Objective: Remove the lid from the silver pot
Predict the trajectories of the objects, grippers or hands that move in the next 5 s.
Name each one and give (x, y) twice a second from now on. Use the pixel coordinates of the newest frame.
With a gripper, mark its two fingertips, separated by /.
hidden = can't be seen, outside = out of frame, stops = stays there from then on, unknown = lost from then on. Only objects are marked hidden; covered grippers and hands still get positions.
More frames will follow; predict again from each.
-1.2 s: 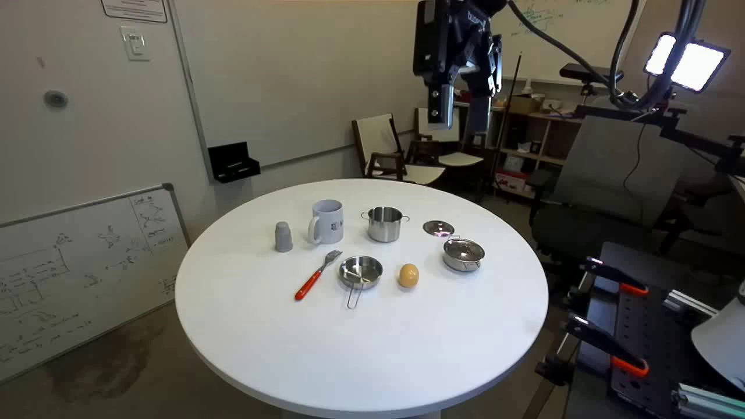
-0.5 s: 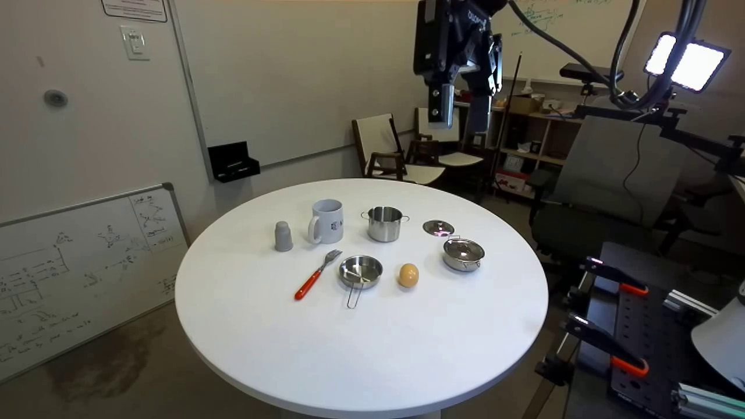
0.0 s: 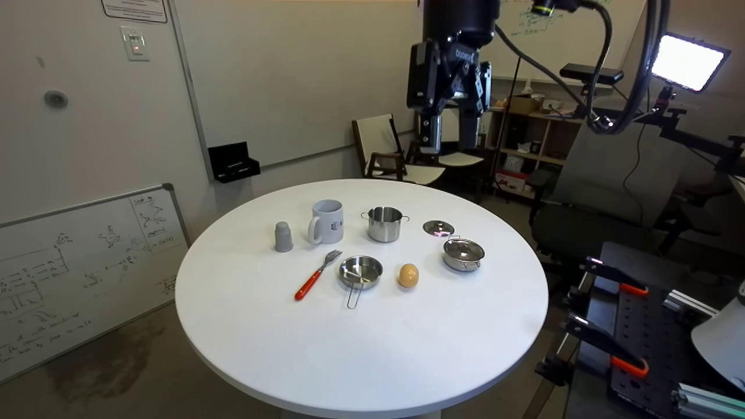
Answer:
gripper: (465, 148)/(431, 154) (480, 196)/(451, 212) (484, 210)/(455, 226) (490, 211)/(464, 229) (491, 227)/(462, 238) (494, 231)/(465, 241) (482, 225)/(457, 239) (485, 232)/(461, 246) (477, 235)/(454, 248) (475, 241)/(452, 253) (472, 241)/(454, 251)

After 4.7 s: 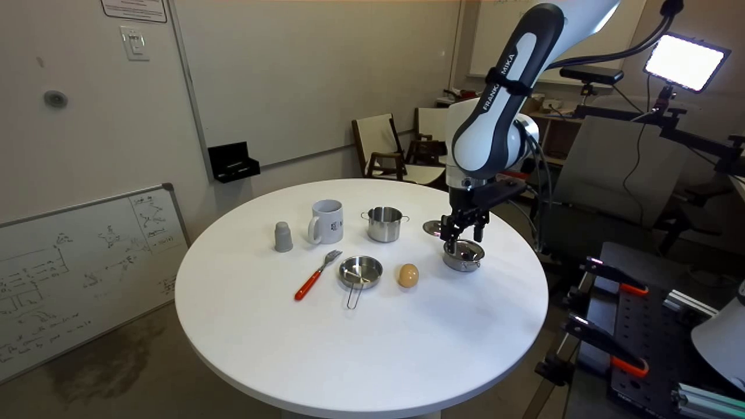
silver pot lid: (463, 250) (463, 250) (463, 250) (460, 242) (457, 234) (453, 227) (446, 226) (437, 226) (425, 233) (417, 247) (417, 257)
gripper: (475, 241)/(452, 253) (469, 243)/(455, 251) (461, 246)/(461, 247) (461, 246)/(461, 246) (461, 232)/(460, 232) (448, 222)/(447, 223) (447, 224)/(447, 224) (434, 221)/(434, 221) (423, 229)/(422, 229) (414, 243)/(413, 243) (421, 248)/(413, 252)

